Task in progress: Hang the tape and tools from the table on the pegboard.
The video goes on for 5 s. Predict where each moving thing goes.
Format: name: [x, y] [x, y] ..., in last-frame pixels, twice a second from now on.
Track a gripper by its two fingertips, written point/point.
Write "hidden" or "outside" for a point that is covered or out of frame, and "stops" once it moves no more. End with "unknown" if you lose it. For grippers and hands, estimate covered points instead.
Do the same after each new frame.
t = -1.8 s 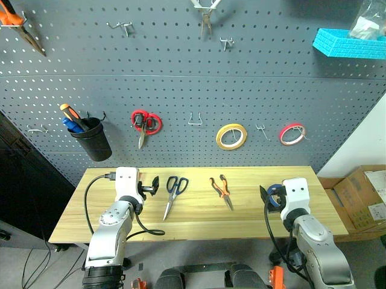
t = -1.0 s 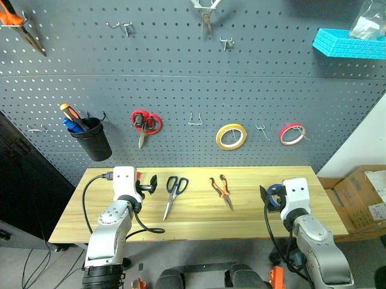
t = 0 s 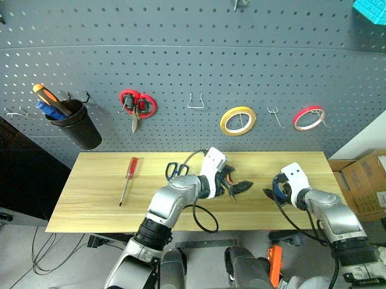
blue tape roll: [283, 187] [283, 181] [284, 176] [284, 181] [288, 157] [282, 134] [273, 126] [269, 131] [267, 131] [265, 131] [268, 125]
orange and black pliers: [227, 181] [225, 176] [223, 172] [224, 172] [224, 180] [223, 185] [223, 187] [223, 187] [223, 186] [223, 184] [224, 181]
blue-handled scissors: [174, 181] [172, 178] [171, 176] [172, 175] [173, 183] [173, 189] [174, 191] [174, 191] [174, 189] [175, 188] [174, 183]
red-handled screwdriver: [128, 179] [126, 176] [124, 174] [125, 173] [128, 181] [130, 186] [131, 189] [131, 189] [131, 187] [131, 186] [130, 181]
left gripper: [233, 167]/[253, 183] [241, 178]/[260, 194] [247, 185]/[265, 200] [242, 173]/[261, 187] [227, 154]/[245, 170] [228, 137]/[247, 152] [234, 128]/[253, 143] [227, 134]/[247, 147] [208, 151]/[229, 162] [190, 168]/[212, 177] [182, 178]/[204, 185]
right gripper: [263, 190]/[282, 179] [271, 188]/[285, 178] [279, 186]/[288, 179] [278, 188]/[282, 185] [269, 169]/[276, 165] [261, 147]/[268, 142] [255, 139]/[263, 134] [249, 148]/[259, 142] [237, 162]/[251, 153] [225, 176]/[243, 165] [221, 182]/[237, 168]

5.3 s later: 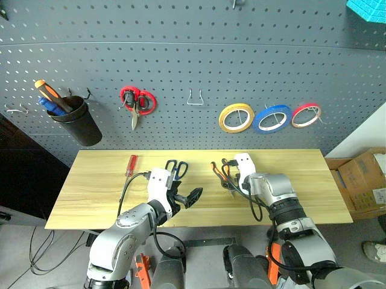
blue tape roll: [272, 119] [271, 117] [270, 116] [276, 116] [277, 116] [275, 123] [276, 130] [275, 130] [274, 131] [281, 132] [283, 134]
orange and black pliers: [224, 178] [225, 175] [225, 175] [225, 172] [221, 168] [195, 124] [195, 67] [195, 75] [204, 63] [209, 98] [218, 101]
blue-handled scissors: [173, 179] [173, 176] [173, 176] [173, 176] [173, 176] [176, 179] [180, 182] [180, 182] [181, 182] [184, 182] [186, 182]
left gripper: [180, 182]/[203, 188] [180, 182]/[202, 188] [186, 184]/[207, 191] [185, 181]/[207, 188] [182, 175]/[204, 182] [174, 154]/[198, 161] [171, 135]/[197, 140] [171, 135]/[196, 140] [171, 137]/[195, 141] stops
right gripper: [221, 182]/[233, 167] [212, 177]/[226, 163] [213, 175]/[225, 166] [220, 173]/[226, 169] [218, 170]/[224, 167] [190, 133]/[203, 123] [189, 77]/[205, 70] [189, 84]/[205, 76] [197, 70]/[213, 64] [203, 104]/[217, 98] [201, 109]/[226, 104]

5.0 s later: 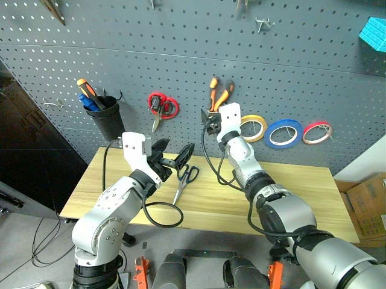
blue tape roll: [283, 134] [281, 134] [278, 131] [276, 125] [274, 117] [272, 116] [272, 116] [274, 119] [271, 127] [271, 132] [270, 134]
orange and black pliers: [218, 101] [220, 105] [214, 103] [209, 98] [205, 91] [203, 90] [203, 90] [205, 92] [209, 101] [210, 105] [209, 108]
blue-handled scissors: [186, 182] [185, 182] [182, 182] [179, 180] [175, 176] [174, 176] [172, 173] [163, 156] [154, 133] [143, 124] [144, 124]
red-handled screwdriver: hidden hidden hidden hidden [130, 173] [128, 173] [128, 173] [127, 172] hidden [136, 180] hidden
left gripper: [169, 138]/[194, 143] [170, 138]/[195, 143] [157, 151]/[184, 154] [152, 171]/[179, 174] [156, 186]/[177, 189] [165, 185]/[173, 187] [164, 184]/[169, 185] [154, 171]/[159, 172] [146, 153]/[151, 153] [137, 147]/[141, 148] [139, 147]/[144, 148]
right gripper: [201, 109]/[226, 104] [200, 121]/[223, 110] [203, 158]/[220, 138] [208, 182]/[218, 156] [213, 199]/[217, 171] [213, 196]/[218, 168] [212, 185]/[219, 159] [207, 163]/[221, 140] [204, 144]/[222, 121] [203, 140]/[221, 117] [204, 139]/[223, 117]

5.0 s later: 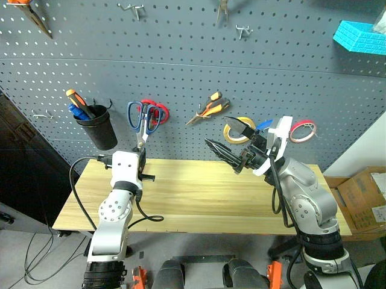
blue tape roll: [270, 134] [271, 134] [270, 133] [268, 131] [272, 121] [280, 106] [279, 102] [279, 101] [280, 108] [275, 126] [275, 132]
orange and black pliers: [209, 108] [210, 108] [209, 108] [207, 106] [206, 94] [204, 76] [202, 71] [201, 70] [205, 77] [210, 98] [213, 106]
blue-handled scissors: [144, 124] [156, 118] [149, 123] [147, 121] [140, 111] [133, 96] [127, 92] [123, 92] [129, 95] [144, 109] [156, 118]
red-handled screwdriver: hidden hidden hidden [134, 181] [131, 175] [125, 166] [129, 165] [136, 166] [143, 155] [117, 121] [103, 95]
left gripper: [139, 147]/[144, 148] [151, 138]/[156, 138] [133, 142]/[167, 143] [116, 159]/[151, 159] [107, 164]/[140, 164] [108, 163]/[140, 163] [120, 162]/[140, 162] [134, 162]/[141, 162] [141, 152]/[148, 153] [117, 122]/[124, 121] [102, 95]/[109, 94]
right gripper: [204, 139]/[223, 117] [205, 140]/[224, 117] [206, 140]/[225, 118] [195, 164]/[211, 138] [192, 177]/[207, 151] [201, 175]/[216, 151] [203, 171]/[219, 148] [202, 167]/[217, 145] [199, 158]/[213, 138] [193, 127]/[208, 109] [181, 115]/[199, 97]

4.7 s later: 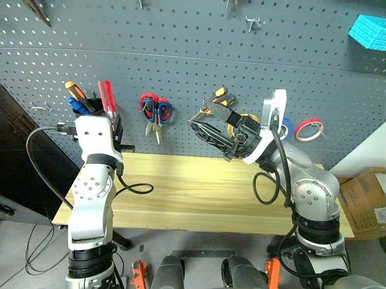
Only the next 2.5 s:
red-handled screwdriver: [111, 114] [97, 82] [86, 66] [80, 80] [79, 96] hidden
left gripper: [111, 115]/[118, 114] [96, 82]/[104, 81] [86, 66]/[93, 65] [80, 81]/[87, 80] [73, 95]/[88, 94] [69, 94]/[101, 92]
right gripper: [188, 120]/[204, 102] [176, 112]/[196, 95] [168, 106]/[192, 90] [169, 105]/[193, 89] [171, 106]/[195, 90] [174, 107]/[198, 90]

